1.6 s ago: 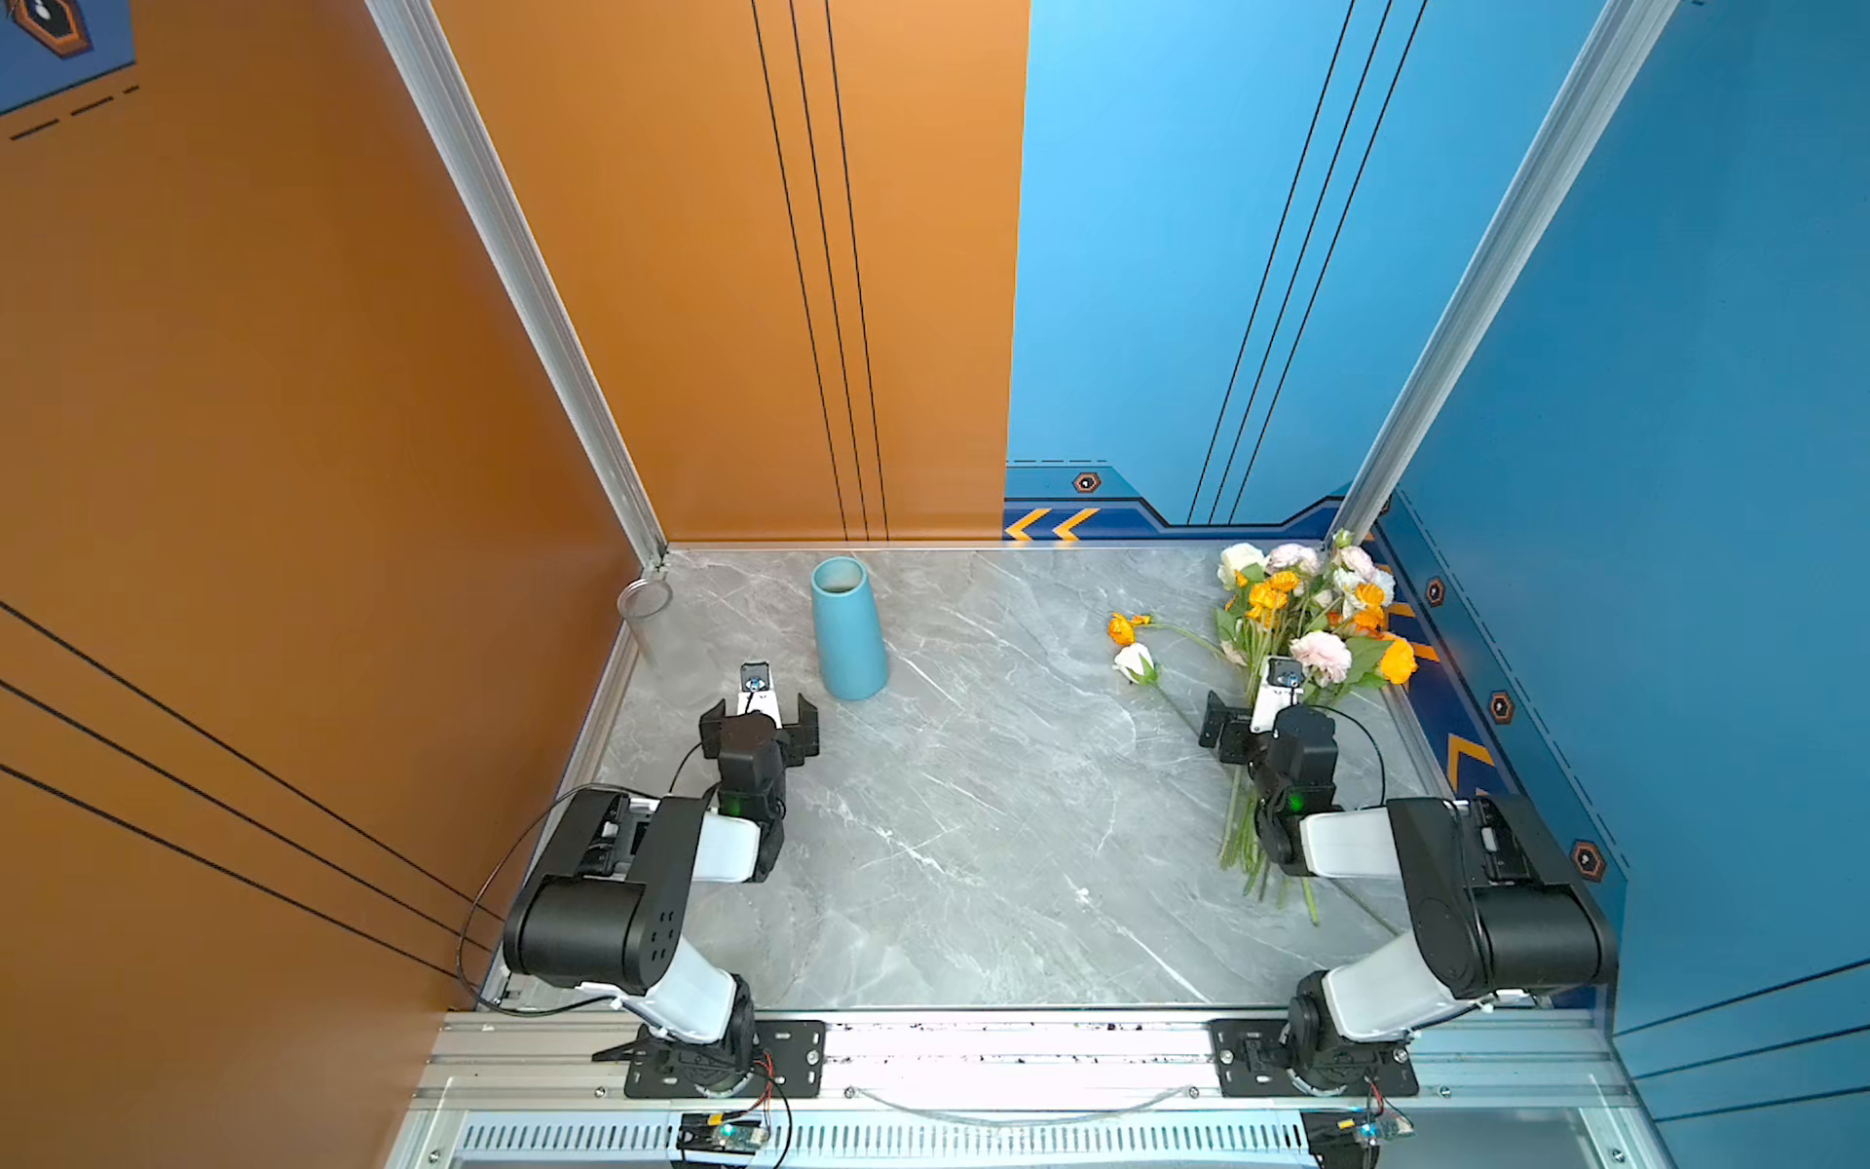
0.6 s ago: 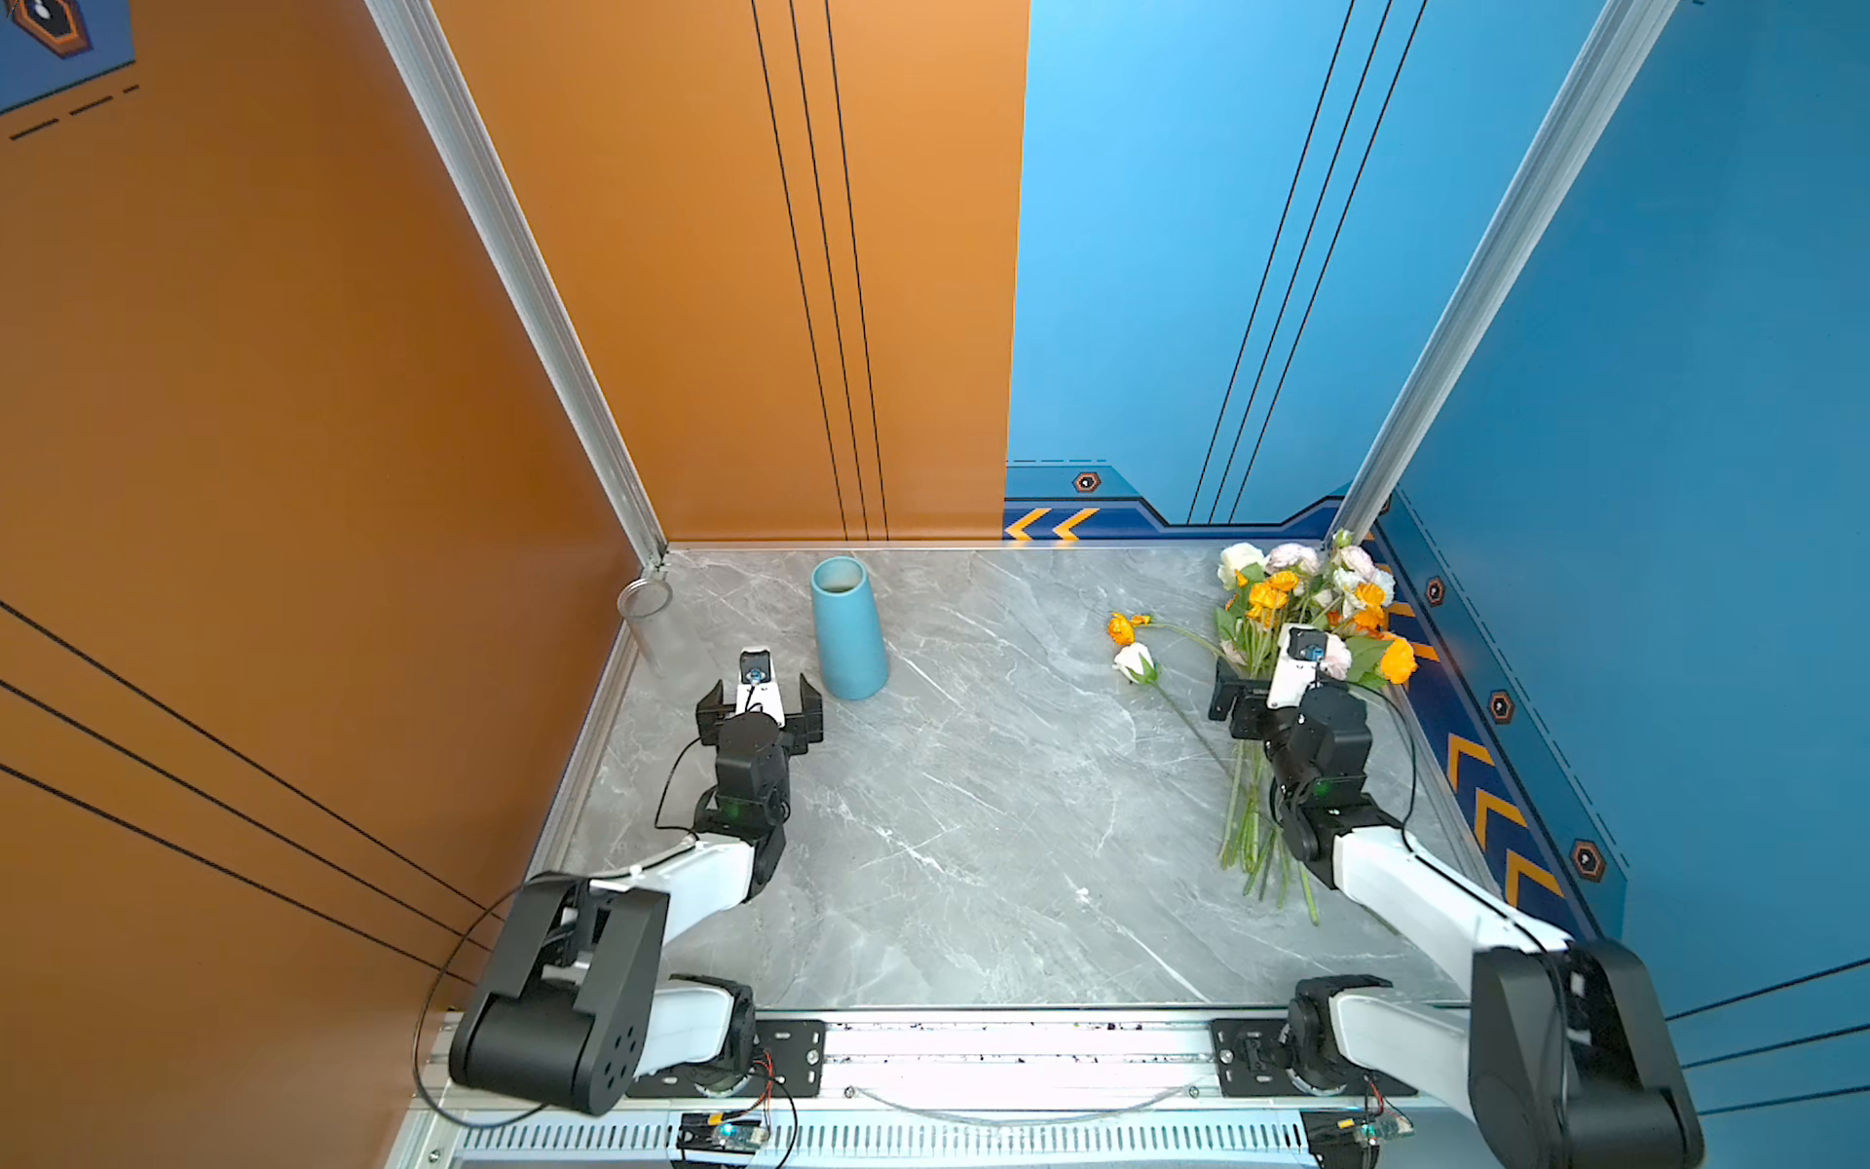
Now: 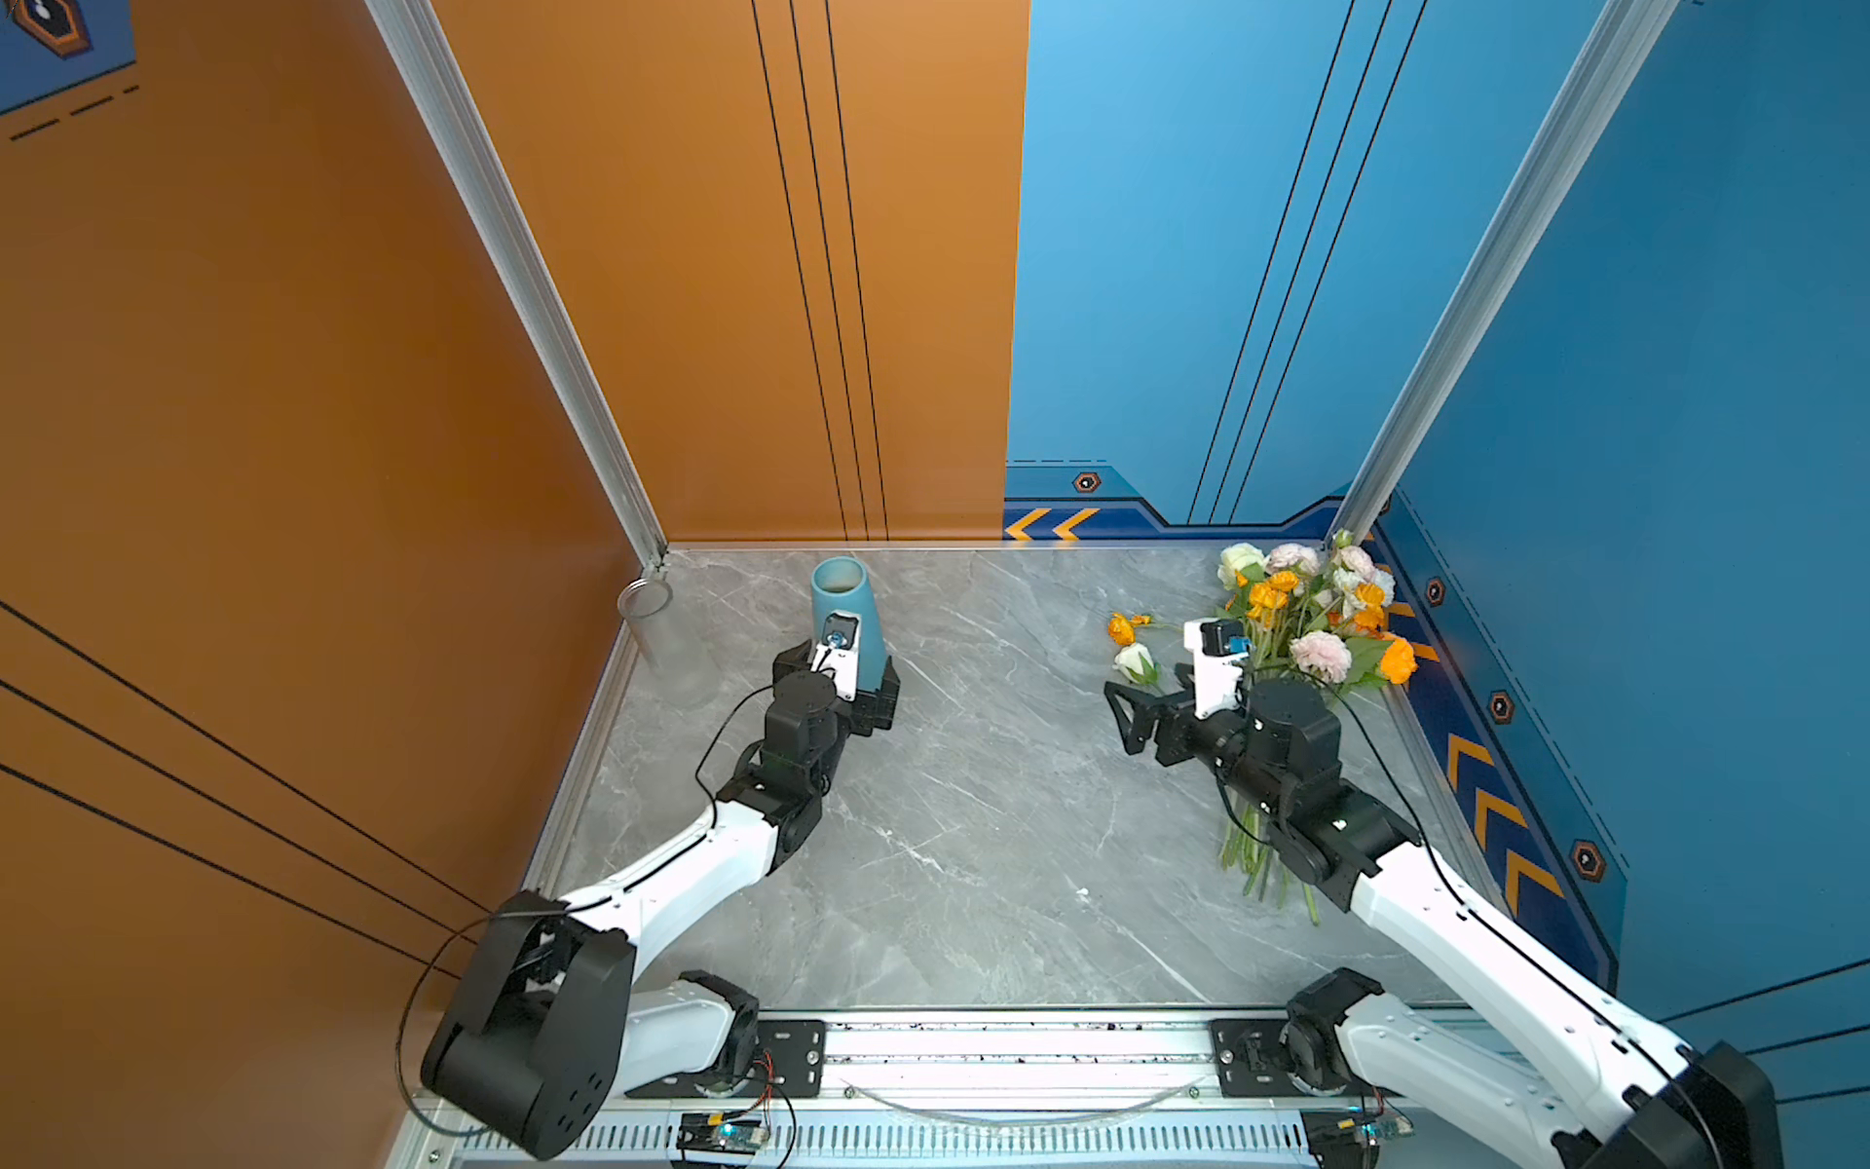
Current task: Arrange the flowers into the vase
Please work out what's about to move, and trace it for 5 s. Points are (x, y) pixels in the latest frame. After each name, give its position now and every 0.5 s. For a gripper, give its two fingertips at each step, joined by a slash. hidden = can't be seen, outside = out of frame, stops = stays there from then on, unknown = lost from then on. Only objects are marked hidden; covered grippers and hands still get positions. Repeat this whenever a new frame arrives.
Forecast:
teal vase: (847, 628) (847, 628) (849, 629) (857, 633) (900, 658) (1023, 733) stops
robot's left gripper: (811, 644)/(886, 660) (791, 617)/(865, 628) (804, 595)/(872, 603) (823, 579)/(878, 587) (860, 597)/(913, 610) (1016, 672)/(1066, 708) (1022, 678)/(1075, 722) (1022, 674)/(1078, 727) (974, 606)/(1036, 673) (1017, 664)/(1052, 743) (1018, 653)/(1053, 743)
robot's right gripper: (1109, 687)/(1176, 670) (944, 686)/(1001, 646) (927, 695)/(982, 654) (928, 694)/(982, 651) (984, 678)/(1046, 646) (1152, 710)/(1225, 711) (1134, 727)/(1200, 721) (1142, 720)/(1210, 717) (1229, 677)/(1280, 696) (1223, 714)/(1253, 728) (1229, 749)/(1253, 759)

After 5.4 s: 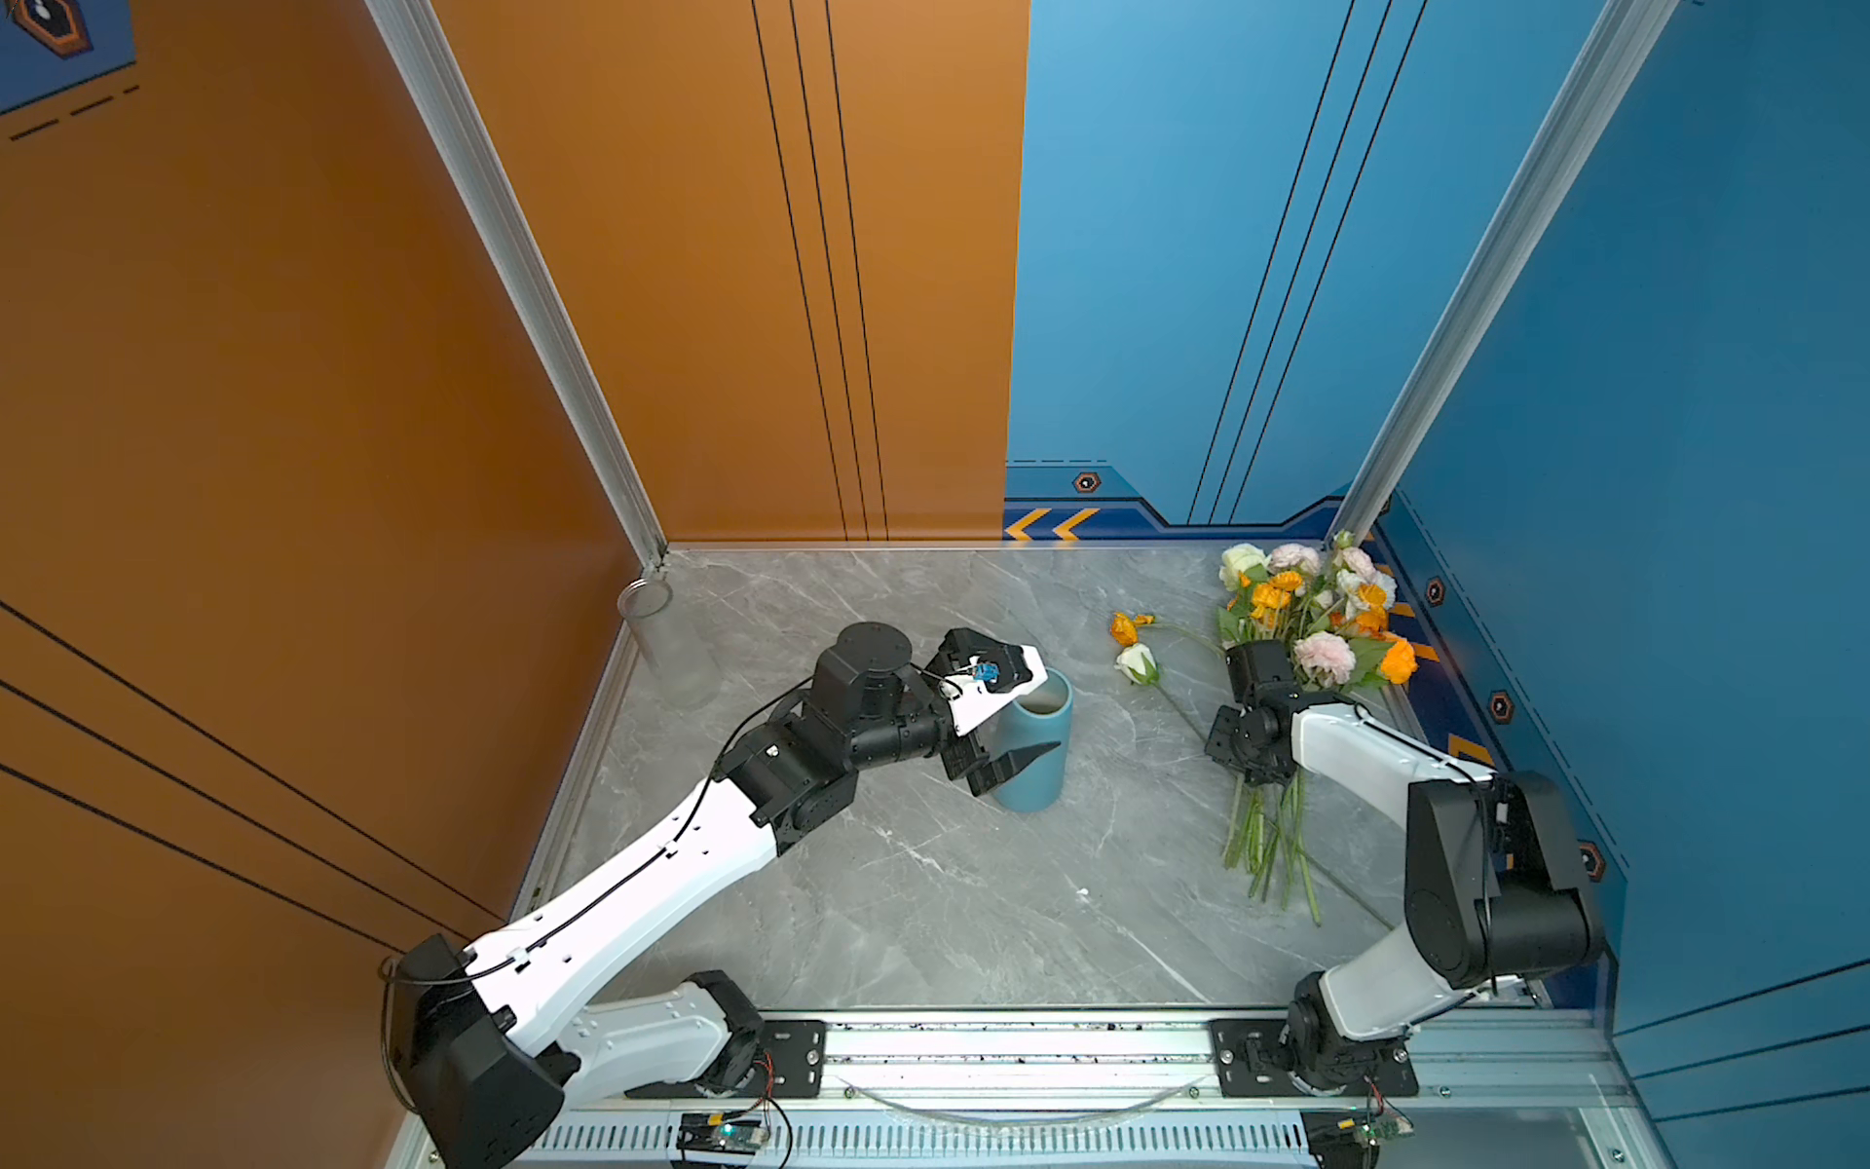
orange poppy stem: (1262, 678) (1262, 678) (1262, 669) (1256, 649) (1280, 511) (1169, 351) (1081, 374) (1078, 420) (1075, 466) (1072, 511) (1094, 565)
robot's left gripper: (1021, 654)/(1055, 743) (1021, 655)/(1056, 743) (1021, 654)/(1056, 743) (1021, 654)/(1056, 743) (997, 641)/(1028, 726) (961, 627)/(987, 709) (962, 639)/(983, 717) stops
robot's right gripper: (1227, 750)/(1250, 759) (1223, 757)/(1246, 765) (1233, 745)/(1241, 748) (1232, 724)/(1237, 725) (1215, 622)/(1220, 623) (1095, 539)/(1101, 537) (1019, 550)/(1024, 548) (1028, 603)/(1034, 601) (1035, 622)/(1040, 620) (1032, 643)/(1037, 641) (1024, 658)/(1040, 653)

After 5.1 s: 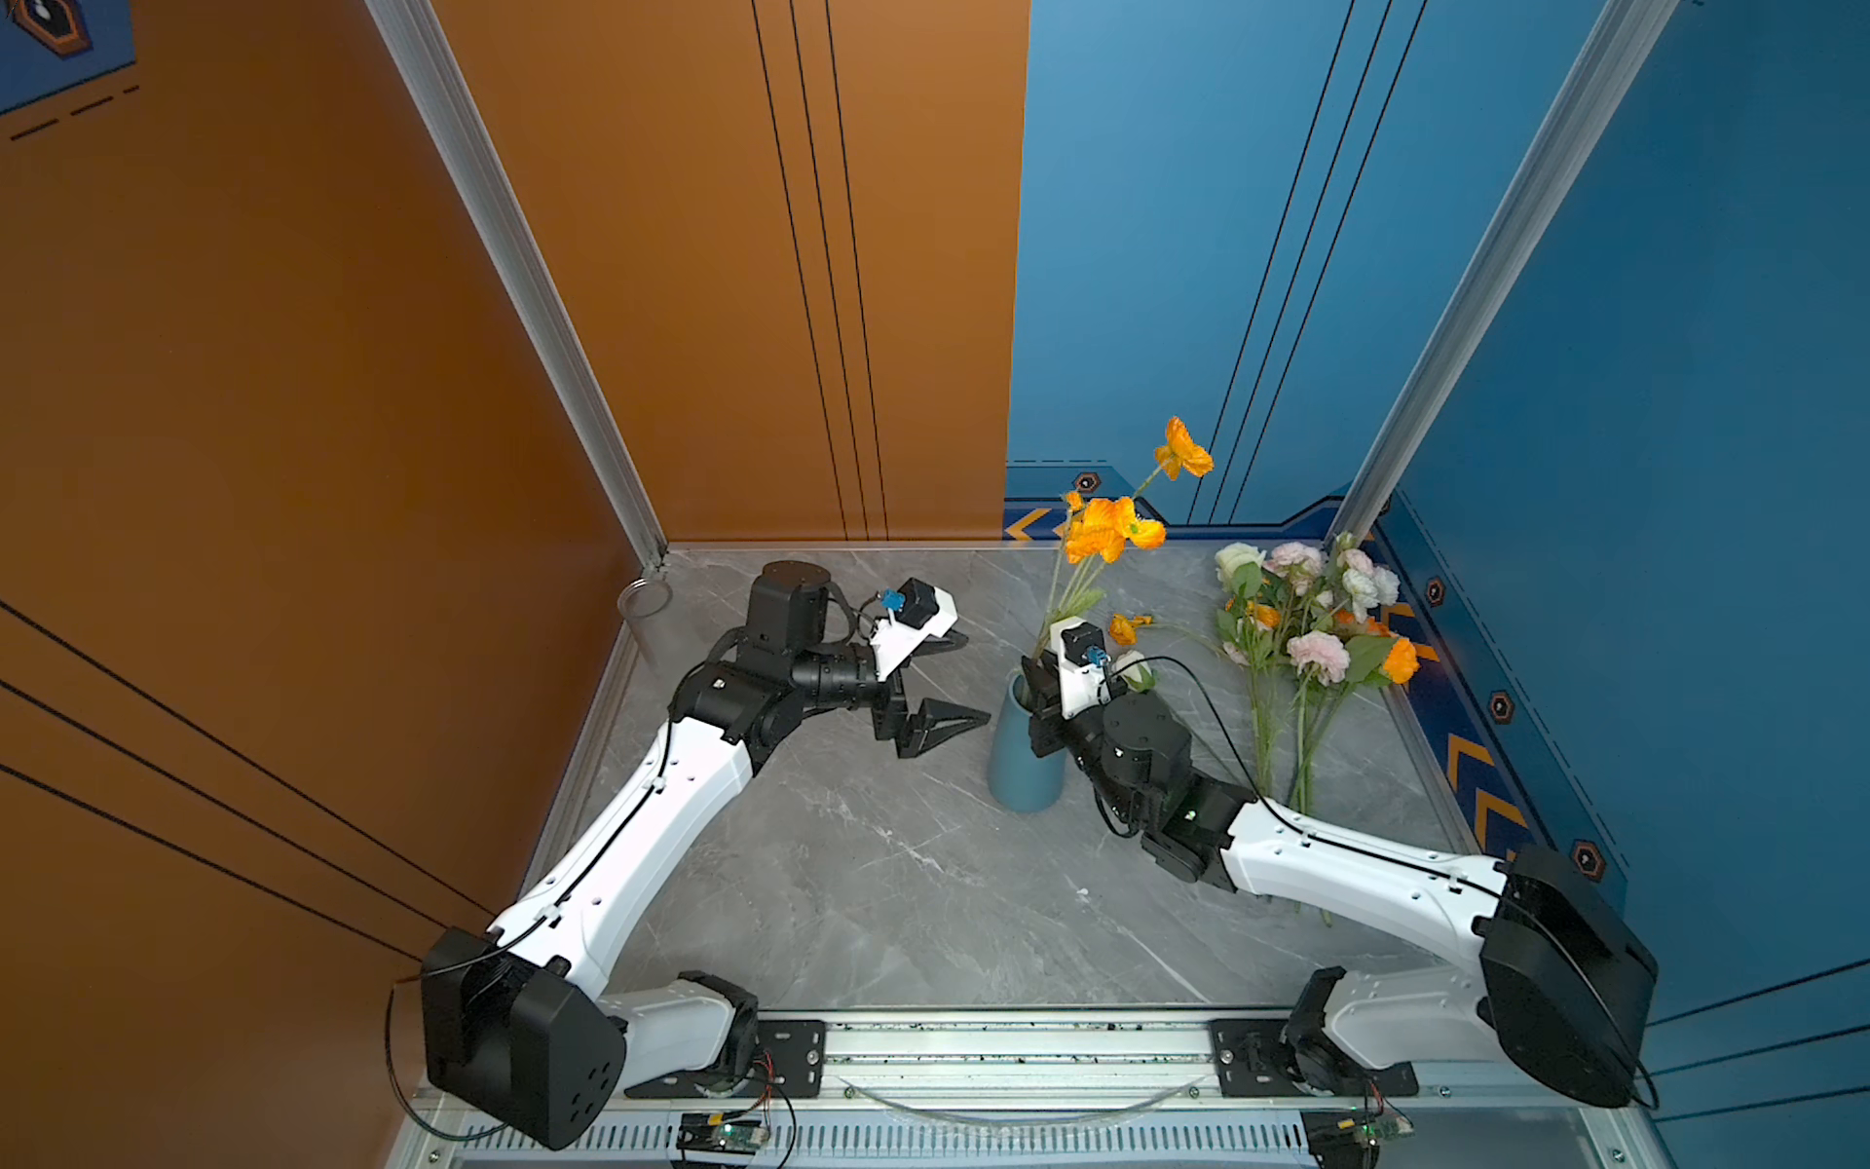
white rose: (1233, 769) (1233, 769) (1233, 769) (1233, 769) (1233, 769) (1233, 769) (1233, 769) (1233, 769) (1227, 771) (1200, 723) (1217, 650)
robot's left gripper: (965, 643)/(986, 717) (967, 645)/(987, 717) (967, 645)/(987, 717) (974, 649)/(993, 723) (982, 654)/(999, 730) (1012, 666)/(1033, 755) (1040, 677)/(1067, 770) (1075, 724)/(1095, 819) stops
robot's right gripper: (1024, 660)/(1040, 653) (1004, 675)/(1064, 650) (1021, 689)/(1099, 659) (1029, 728)/(1102, 695) (1106, 773)/(1178, 753) (1202, 751)/(1256, 769) (1180, 715)/(1221, 718) (1199, 753)/(1224, 751) (1208, 752)/(1211, 752) (1178, 706)/(1181, 705) (1201, 643)/(1205, 643)

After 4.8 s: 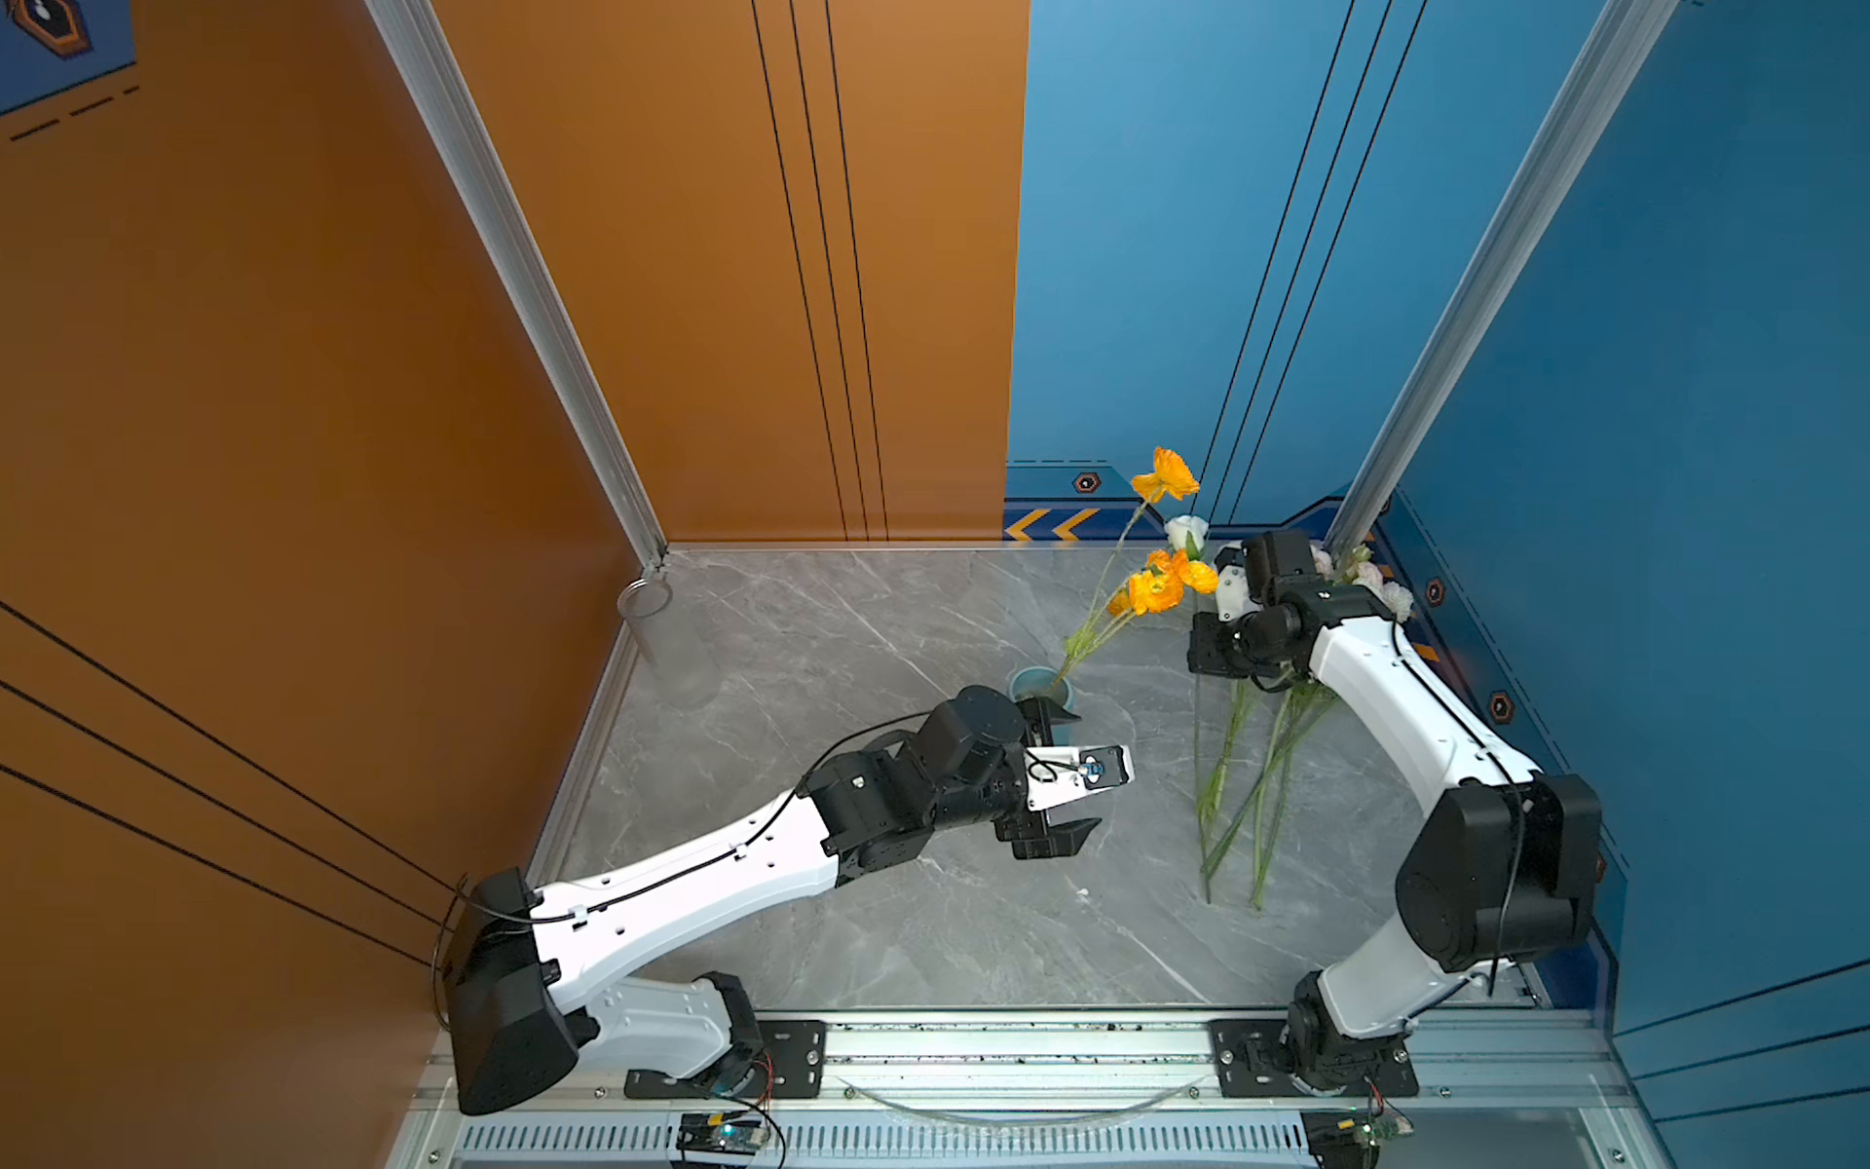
white rose: (1195, 678) (1250, 608) (1286, 526) (1245, 444) (1128, 459) (1049, 502) (1002, 558) (991, 589) stops
robot's left gripper: (1078, 722)/(1096, 818) (1076, 727)/(1092, 823) (1019, 677)/(1044, 774) (953, 618)/(996, 707) (956, 621)/(998, 710) (958, 622)/(1000, 710) (950, 616)/(993, 703) (945, 617)/(989, 702) (945, 618)/(989, 703) (952, 622)/(994, 708) (998, 653)/(1031, 749)
robot's right gripper: (1191, 657)/(1195, 657) (1242, 615)/(1245, 616) (1262, 562)/(1266, 562) (1206, 498)/(1210, 496) (1098, 498)/(1101, 496) (1041, 527)/(1044, 525) (1004, 585)/(1007, 583) (992, 602)/(1001, 597) (989, 614)/(1013, 600) (980, 635)/(1044, 593) (1175, 684)/(1255, 667)

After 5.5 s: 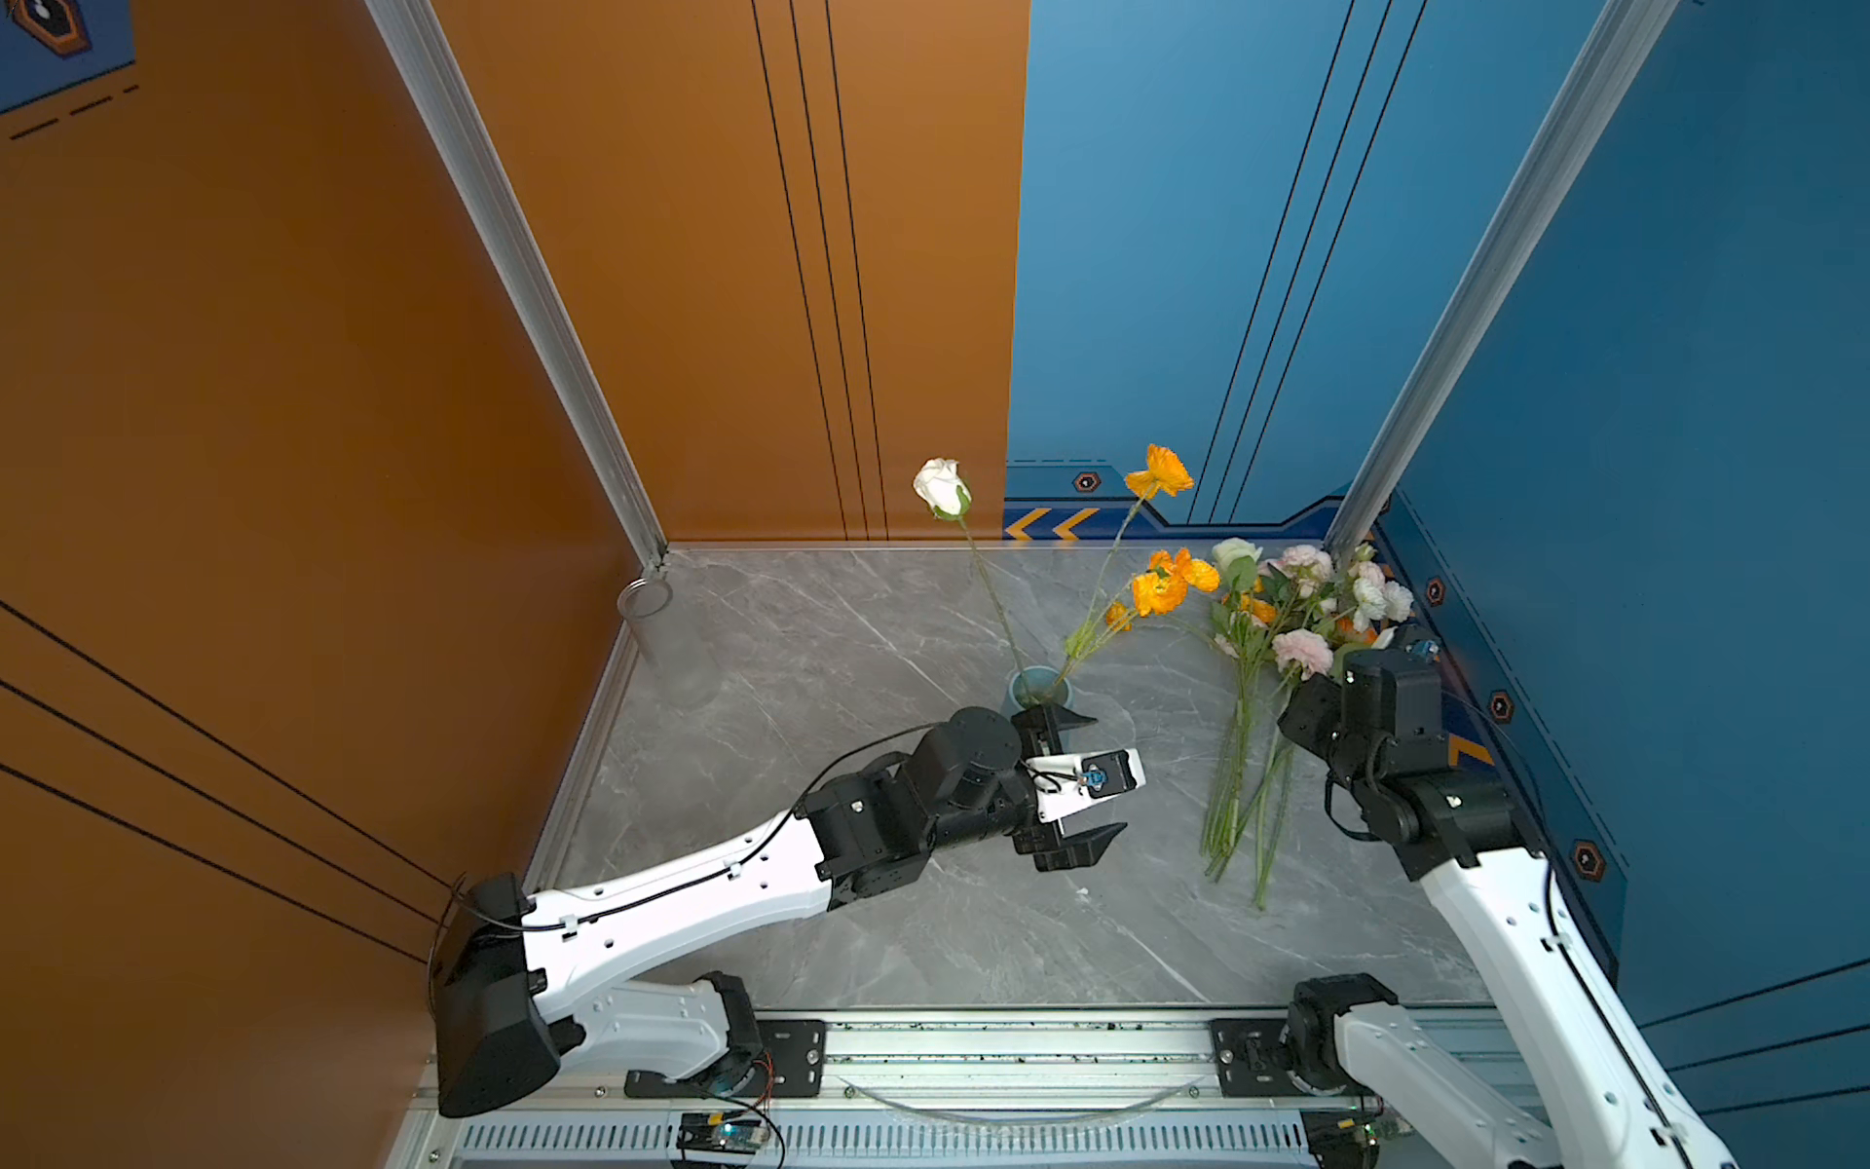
orange poppy stem with drooping bloom: (1253, 701) (1253, 701) (1253, 701) (1253, 701) (1251, 697) (1237, 653) (1254, 584) (1281, 511) (1289, 473) (1347, 339) (1402, 228)
cream rose with leaves: (1239, 652) (1239, 652) (1239, 652) (1239, 652) (1241, 649) (1221, 597) (1246, 557) (1285, 522) (1289, 520) (1335, 397) (1365, 710)
robot's right gripper: (1295, 689)/(1336, 713) (1239, 722)/(1257, 729) (1232, 724)/(1248, 729) (1231, 731)/(1244, 734) (1235, 733)/(1239, 735) (1234, 694)/(1238, 695) (1235, 688)/(1239, 690) (1215, 626)/(1215, 629) (1236, 556)/(1234, 559) (1248, 475)/(1245, 477) (1276, 435)/(1272, 436)

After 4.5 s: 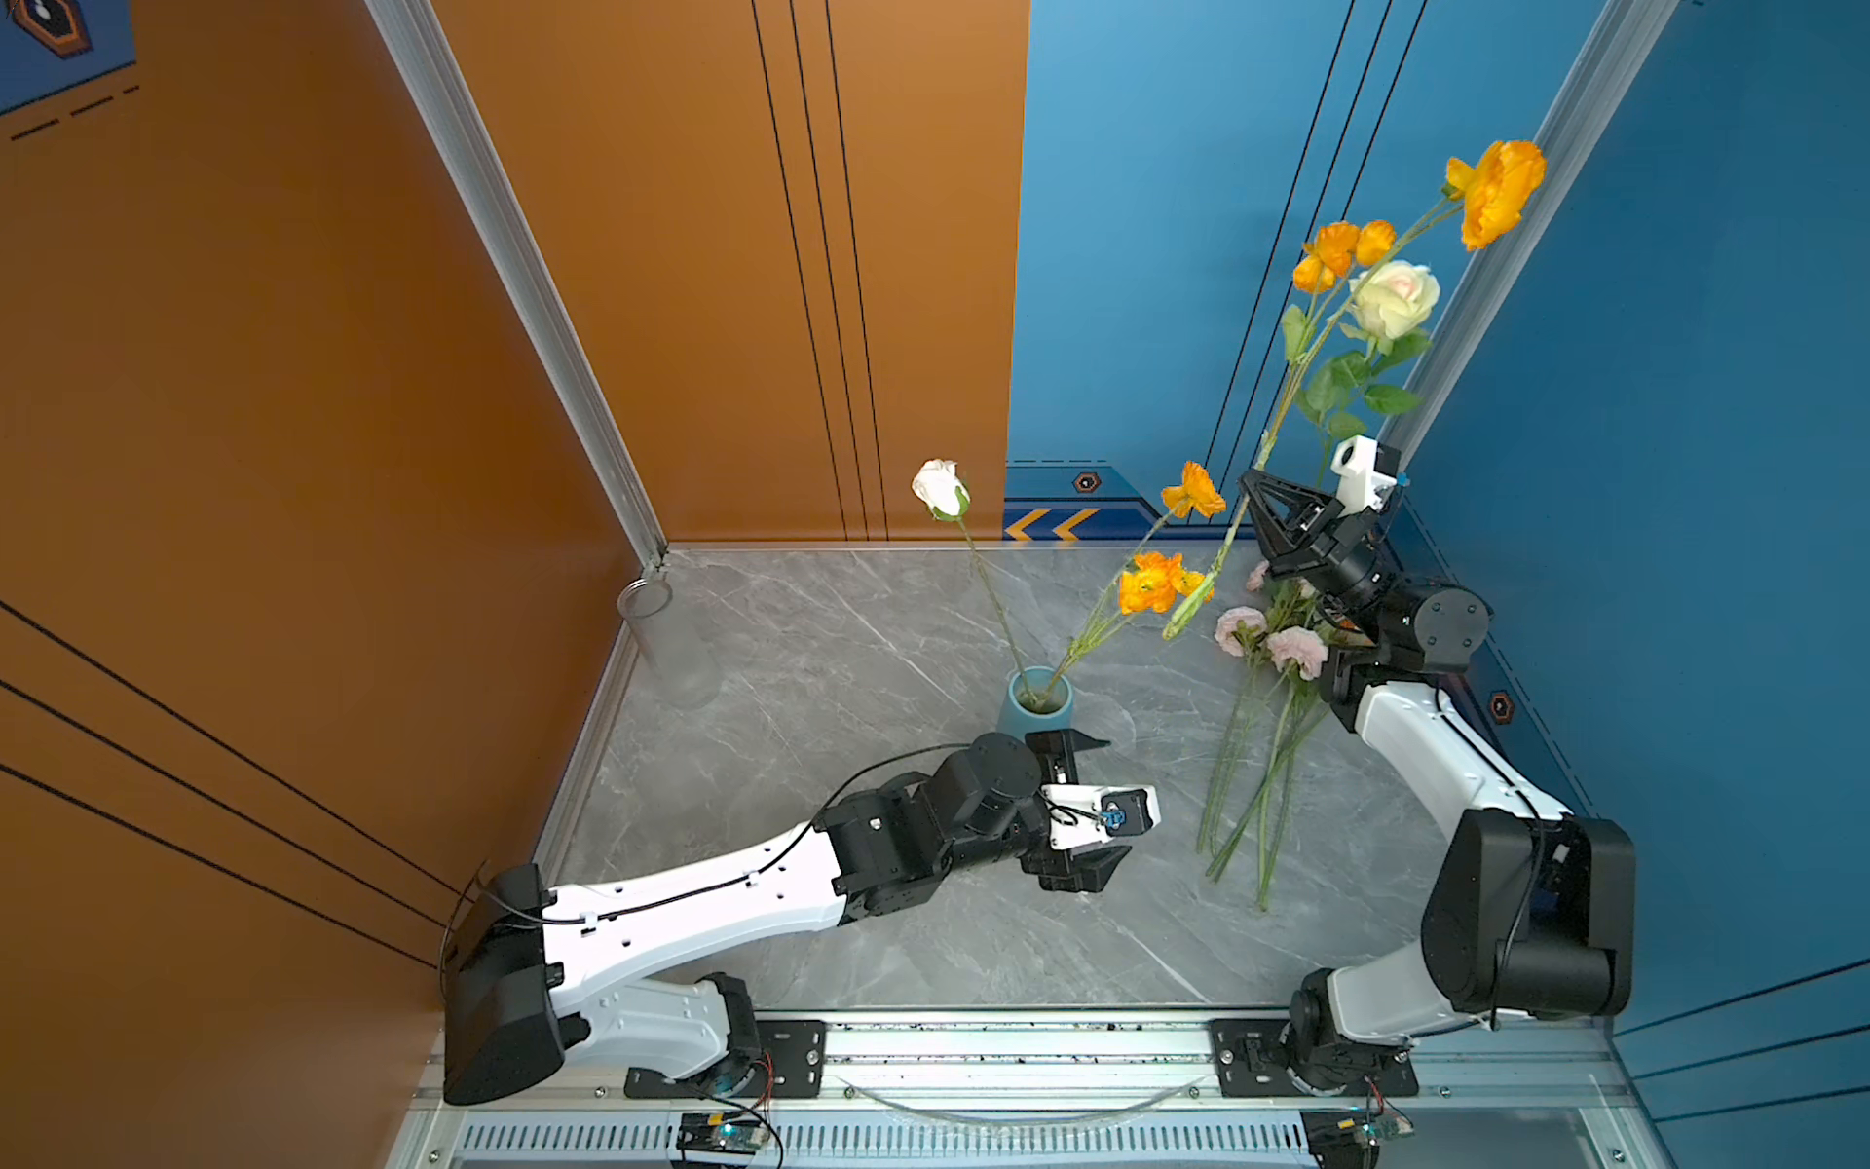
orange poppy stem with drooping bloom: (1347, 339) (1402, 228) (1244, 324) (1037, 459) (996, 446) (960, 452) (948, 432) (935, 471) (932, 529) (953, 567) (976, 596)
cream rose with leaves: (1335, 397) (1365, 710) hidden (1388, 731) (1374, 747) stops
robot's left gripper: (1108, 747)/(1126, 846) (1108, 747)/(1126, 845) (1071, 716)/(1094, 820) (1010, 651)/(1025, 758) (983, 684)/(995, 785) (976, 670)/(992, 767) stops
robot's right gripper: (1247, 475)/(1245, 477) (1276, 435)/(1272, 436) (1242, 468)/(1243, 468) (1096, 601)/(1100, 599) (1073, 578)/(1078, 576) (1038, 585)/(1043, 584) (1033, 584)/(1038, 583) (1033, 580)/(1038, 578) (1026, 629)/(1031, 627) (1033, 663)/(1043, 659) (1020, 676)/(1063, 661)

